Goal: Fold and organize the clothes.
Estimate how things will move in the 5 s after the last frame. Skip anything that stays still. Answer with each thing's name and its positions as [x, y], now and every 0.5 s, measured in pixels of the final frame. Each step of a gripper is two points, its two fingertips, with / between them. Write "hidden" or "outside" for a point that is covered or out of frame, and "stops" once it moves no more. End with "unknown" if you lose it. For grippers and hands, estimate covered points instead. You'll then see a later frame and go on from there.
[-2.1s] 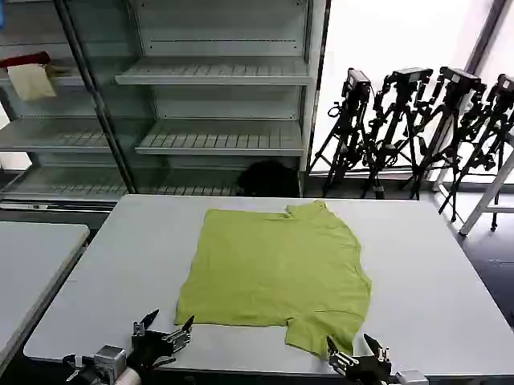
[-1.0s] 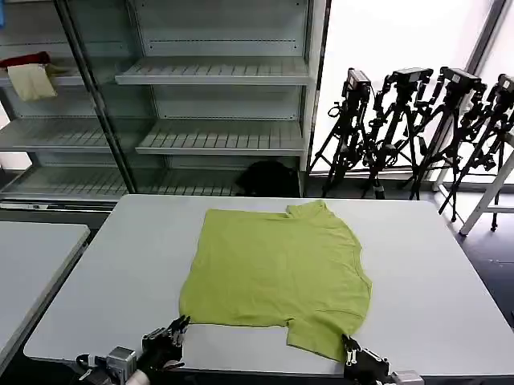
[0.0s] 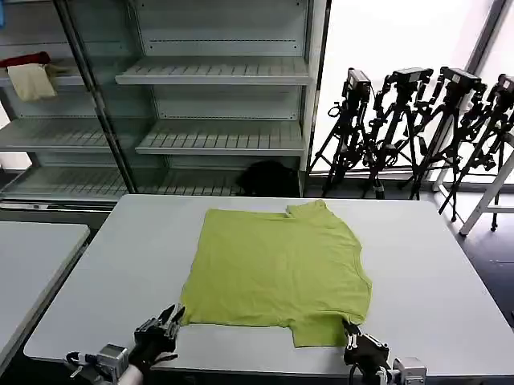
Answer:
green T-shirt: [279, 271] [279, 271] [279, 268] [279, 261] [279, 252] stops
robot's left gripper: [166, 305]/[195, 310] [189, 319]/[189, 319] [191, 315]/[191, 315] [190, 290]/[190, 290] [196, 275]/[196, 275] [187, 263]/[214, 271] [182, 254]/[210, 262] [184, 262]/[212, 270] [184, 267]/[211, 274] [195, 276]/[195, 277] [199, 278]/[199, 278]
robot's right gripper: [343, 314]/[343, 314] [345, 312]/[345, 312] [346, 306]/[346, 306] [344, 276]/[344, 276] [339, 250]/[339, 250] [324, 246]/[353, 244] [332, 244]/[360, 242] [340, 267]/[368, 264] [352, 277]/[364, 276] [357, 279]/[357, 279] [356, 278]/[356, 278]

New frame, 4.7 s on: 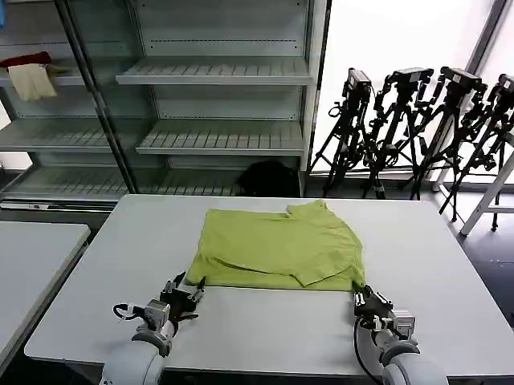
green T-shirt: [279, 249] [278, 251] [273, 261] [263, 279] [258, 290] stops
robot's left gripper: [195, 278]/[195, 278] [198, 279]/[198, 279] [191, 286]/[191, 286] [172, 312]/[172, 312] [147, 318]/[179, 328] [131, 296]/[164, 304] [150, 241]/[179, 248] [166, 227]/[192, 234] [172, 235]/[193, 241] [180, 240]/[192, 243] [188, 246]/[188, 246]
robot's right gripper: [356, 279]/[356, 279] [354, 279]/[354, 279] [348, 292]/[348, 292] [342, 316]/[342, 316] [334, 316]/[368, 311] [337, 283]/[370, 279] [313, 236]/[341, 232] [307, 221]/[332, 218] [305, 223]/[329, 220] [302, 230]/[323, 227] [305, 232]/[305, 232]

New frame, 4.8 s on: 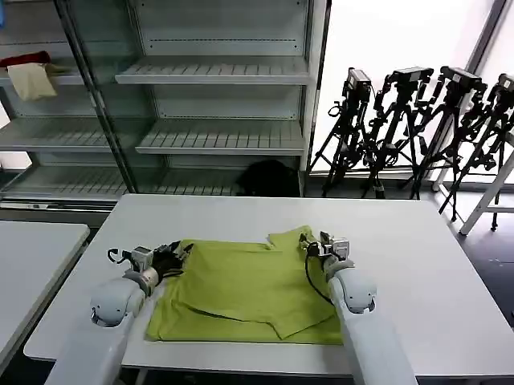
green T-shirt: [257, 291] [257, 291] [256, 290] [255, 293] [254, 301] [254, 308] [254, 310] [255, 311] stops
robot's left gripper: [187, 244]/[188, 244] [190, 247]/[190, 248] [189, 240]/[189, 240] [189, 239]/[189, 239] [185, 262]/[185, 262] [179, 278]/[179, 278] [177, 285]/[177, 285] [165, 281]/[191, 292] [154, 272]/[183, 281] [148, 291]/[178, 292] [169, 302]/[169, 302]
robot's right gripper: [308, 231]/[308, 231] [304, 232]/[304, 232] [309, 226]/[309, 226] [311, 238]/[311, 238] [314, 263]/[314, 263] [317, 284]/[317, 284] [316, 289]/[316, 289] [314, 291]/[342, 284] [325, 262]/[356, 258] [337, 230]/[368, 228] [344, 224]/[376, 222]

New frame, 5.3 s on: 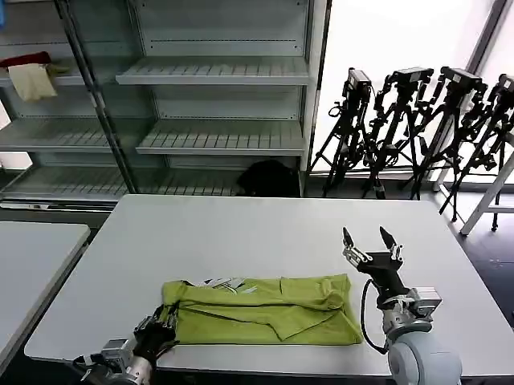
green T-shirt: [259, 311] [251, 310] [183, 300] [156, 293] [154, 292] [169, 295] stops
robot's left gripper: [174, 304]/[174, 304] [167, 298]/[167, 298] [104, 268]/[104, 268] [60, 238]/[60, 238] [141, 250]/[141, 250] [189, 269]/[190, 269] [194, 275]/[222, 289] [212, 289]/[240, 302] [207, 278]/[237, 287] [121, 255]/[153, 257] [112, 270]/[142, 271]
robot's right gripper: [346, 223]/[378, 222] [348, 225]/[380, 224] [351, 228]/[382, 227] [352, 234]/[383, 234] [356, 241]/[386, 242] [352, 239]/[382, 240] [349, 238]/[379, 238] [348, 238]/[377, 238] [348, 238]/[378, 238] [343, 239]/[373, 238] [345, 244]/[374, 243]

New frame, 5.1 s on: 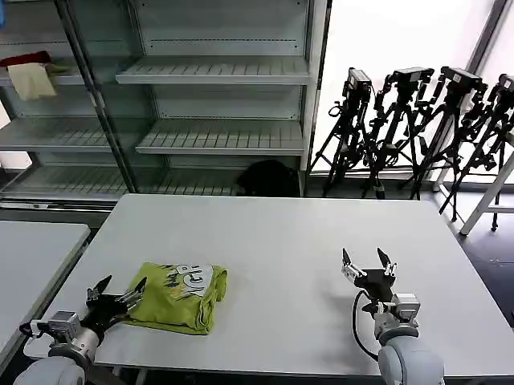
green T-shirt: [172, 298] [172, 298] [172, 297] [170, 296] [111, 279] [113, 279] [134, 283] [182, 288] [202, 290] [204, 290] [208, 290]
robot's left gripper: [115, 273]/[144, 274] [123, 284]/[146, 283] [143, 290]/[143, 290] [144, 286]/[144, 286] [85, 256]/[85, 256] [52, 221]/[52, 221] [165, 265]/[165, 265] [213, 260]/[240, 276] [227, 263]/[257, 279] [174, 254]/[207, 264] [142, 253]/[175, 258]
robot's right gripper: [345, 244]/[375, 243] [344, 245]/[374, 244] [344, 244]/[374, 243] [345, 244]/[375, 243] [345, 243]/[375, 242] [347, 251]/[376, 250] [356, 257]/[386, 256] [336, 249]/[366, 249] [288, 265]/[316, 263] [252, 284]/[252, 284] [242, 287]/[242, 287]

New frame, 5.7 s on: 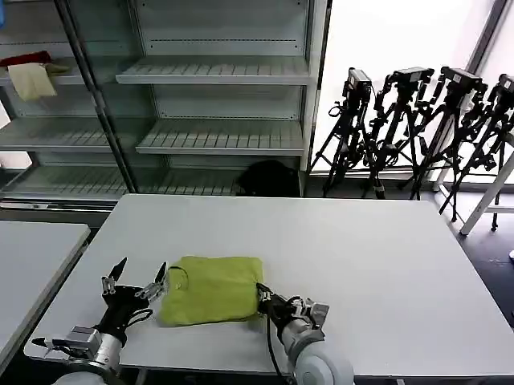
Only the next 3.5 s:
green T-shirt: [213, 290] [217, 291] [221, 291] [227, 292] [234, 293] [242, 296] stops
robot's left gripper: [130, 258]/[164, 261] [136, 258]/[169, 261] [135, 260]/[168, 263] [135, 261]/[168, 265] [135, 263]/[168, 266] [137, 263]/[169, 267] [128, 257]/[160, 259] [123, 260]/[153, 260]
robot's right gripper: [257, 280]/[257, 280] [287, 279]/[287, 279] [272, 281]/[296, 285] [269, 290]/[269, 290] [277, 295]/[277, 295] [275, 304]/[301, 306] [330, 271]/[361, 269] [380, 258]/[412, 254]

